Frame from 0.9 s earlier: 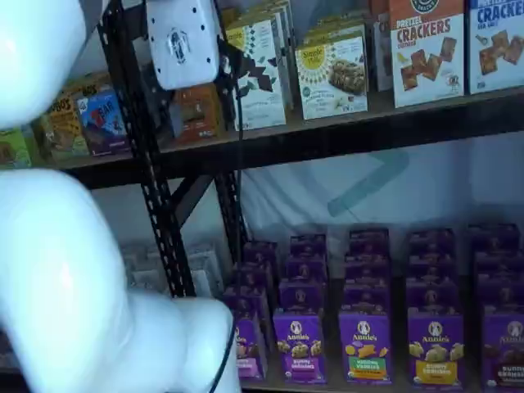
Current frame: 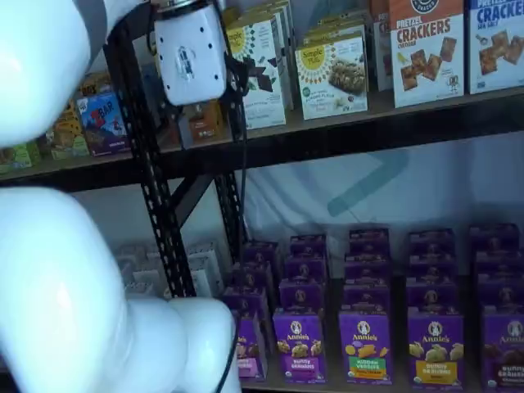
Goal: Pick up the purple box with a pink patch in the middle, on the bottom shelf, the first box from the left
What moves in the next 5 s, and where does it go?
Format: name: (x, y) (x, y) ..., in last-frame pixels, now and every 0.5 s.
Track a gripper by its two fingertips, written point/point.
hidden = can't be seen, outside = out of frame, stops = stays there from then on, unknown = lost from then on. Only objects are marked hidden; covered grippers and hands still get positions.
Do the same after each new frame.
gripper: (188, 140)/(234, 134) (201, 167)/(246, 163) (209, 200)/(251, 198) (214, 238)/(254, 239) (220, 272)/(258, 272) (225, 299)/(262, 299) (233, 315)/(269, 317) (240, 324)/(274, 327) (244, 326)/(277, 328) (243, 325)/(275, 326) (241, 318)/(271, 319)

